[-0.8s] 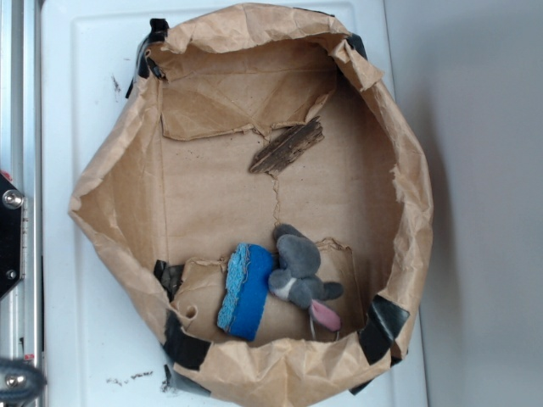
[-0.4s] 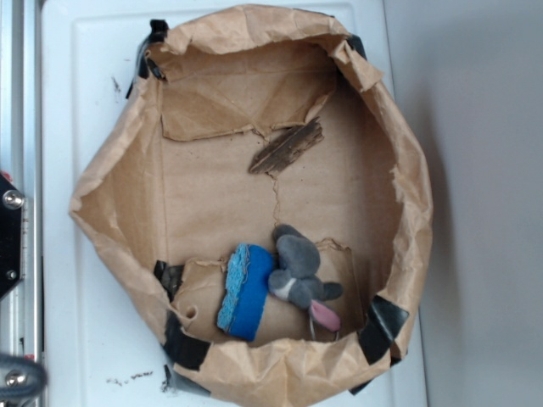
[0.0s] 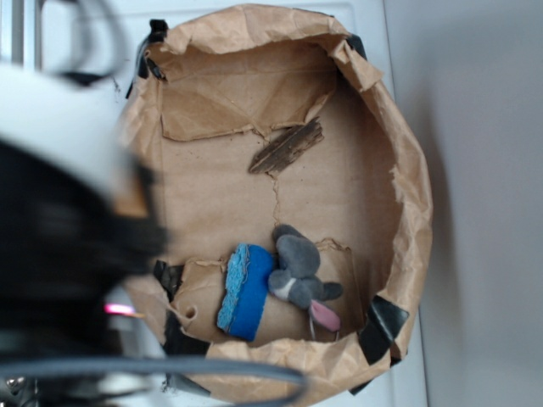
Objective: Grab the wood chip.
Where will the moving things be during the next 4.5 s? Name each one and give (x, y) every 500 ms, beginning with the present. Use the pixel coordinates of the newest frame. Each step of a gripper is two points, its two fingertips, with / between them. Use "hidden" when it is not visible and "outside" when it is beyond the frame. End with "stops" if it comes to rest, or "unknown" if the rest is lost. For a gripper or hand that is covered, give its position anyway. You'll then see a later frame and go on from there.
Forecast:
blue sponge: (245, 291) (245, 291) (246, 291) (247, 291) (251, 292) (258, 292) stops
gray plush bunny: (300, 274) (300, 274) (301, 273) (303, 272) (307, 267) (322, 243) (333, 225) stops
black robot gripper: (115, 301)/(115, 161) (218, 290)/(218, 151) (281, 276)/(279, 138) (284, 254)/(276, 123) (288, 237)/(268, 113) (310, 210)/(277, 96) (316, 193)/(267, 92) (311, 192)/(265, 101) (306, 184)/(269, 114) (293, 169)/(275, 134)

